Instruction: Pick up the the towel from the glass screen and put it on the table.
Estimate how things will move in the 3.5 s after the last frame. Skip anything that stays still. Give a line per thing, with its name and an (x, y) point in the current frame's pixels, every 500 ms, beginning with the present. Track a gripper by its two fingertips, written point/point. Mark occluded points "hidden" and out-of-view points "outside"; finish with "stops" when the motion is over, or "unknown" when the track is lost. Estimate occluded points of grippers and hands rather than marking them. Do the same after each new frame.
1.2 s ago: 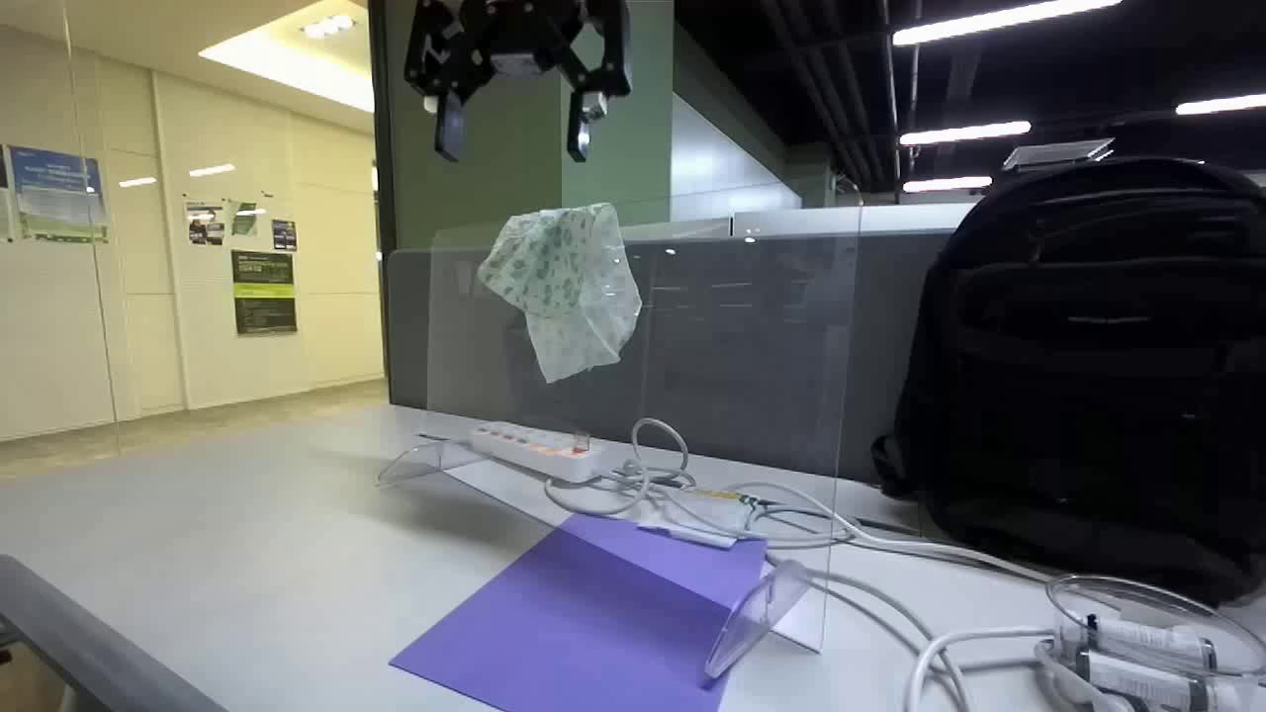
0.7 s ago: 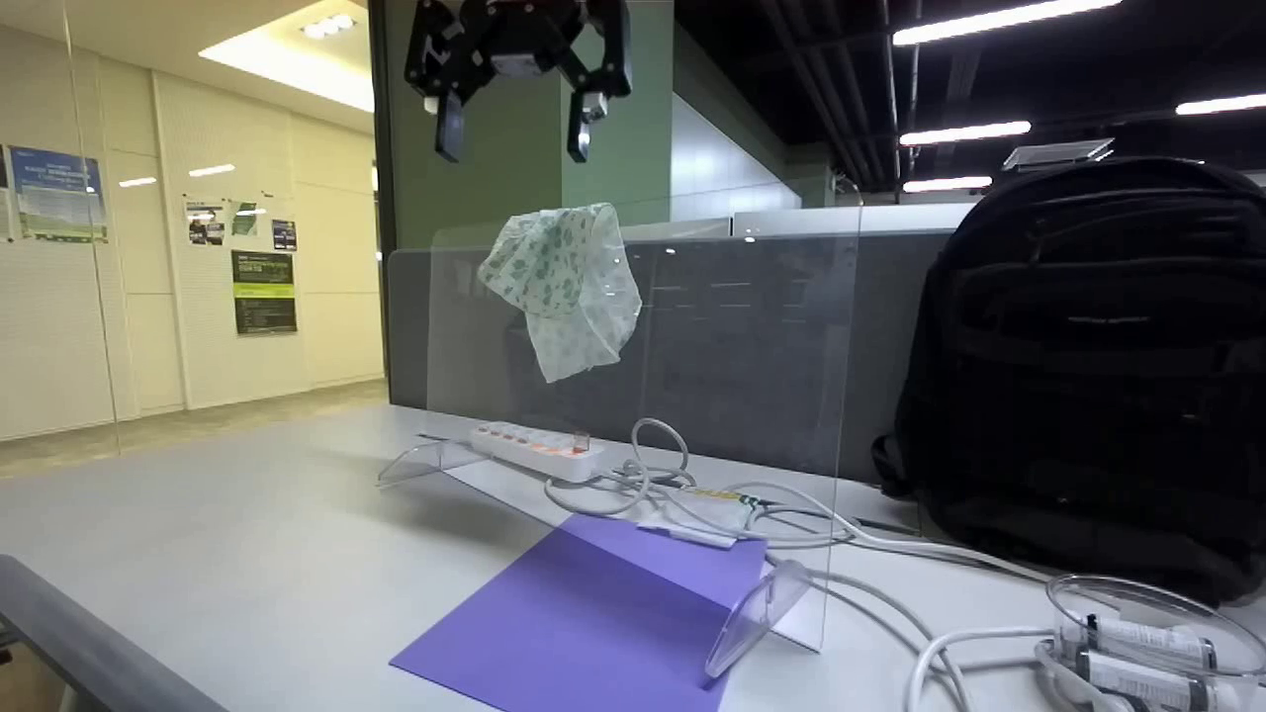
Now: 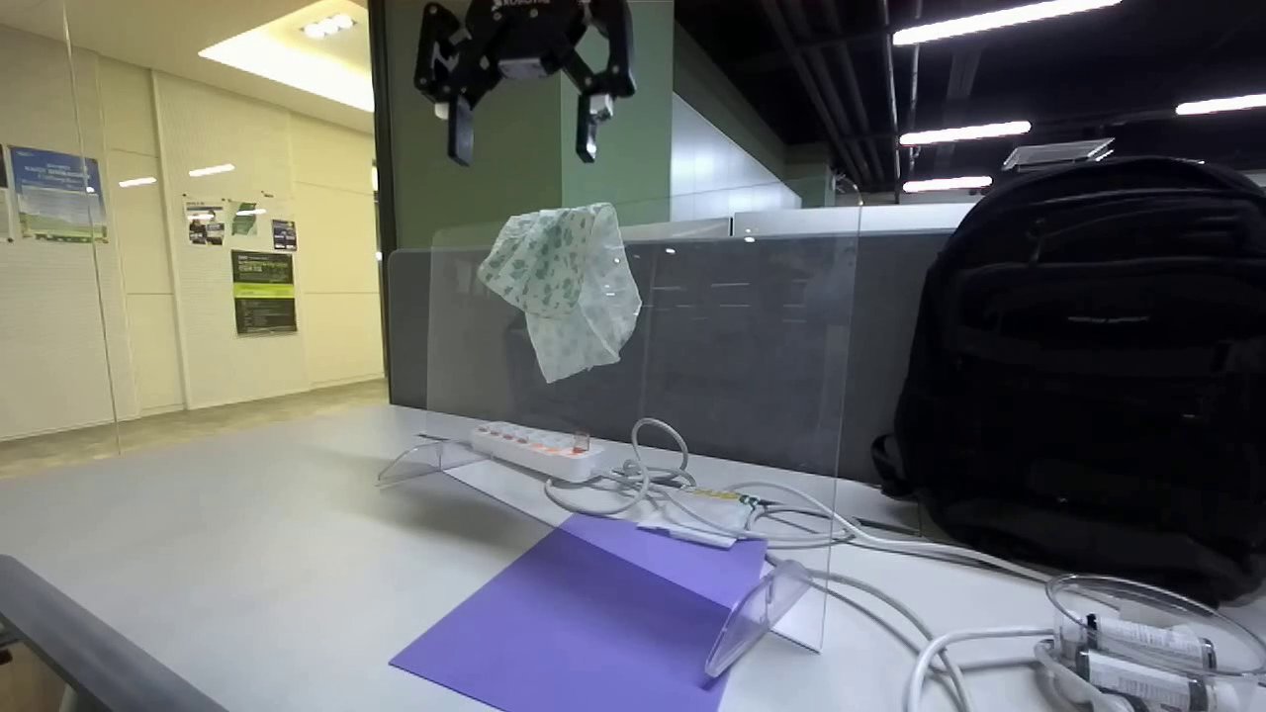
green patterned towel: (566, 287) (566, 287) (566, 287) (566, 287) (567, 287) (573, 296) (570, 354) (528, 501)
black robot gripper: (461, 162)/(588, 160) (496, 200)/(591, 180) (497, 238)/(567, 222) (508, 250)/(550, 245) (523, 254)/(539, 252) (530, 306)/(539, 303) (520, 397)/(530, 393) (480, 468)/(492, 464)

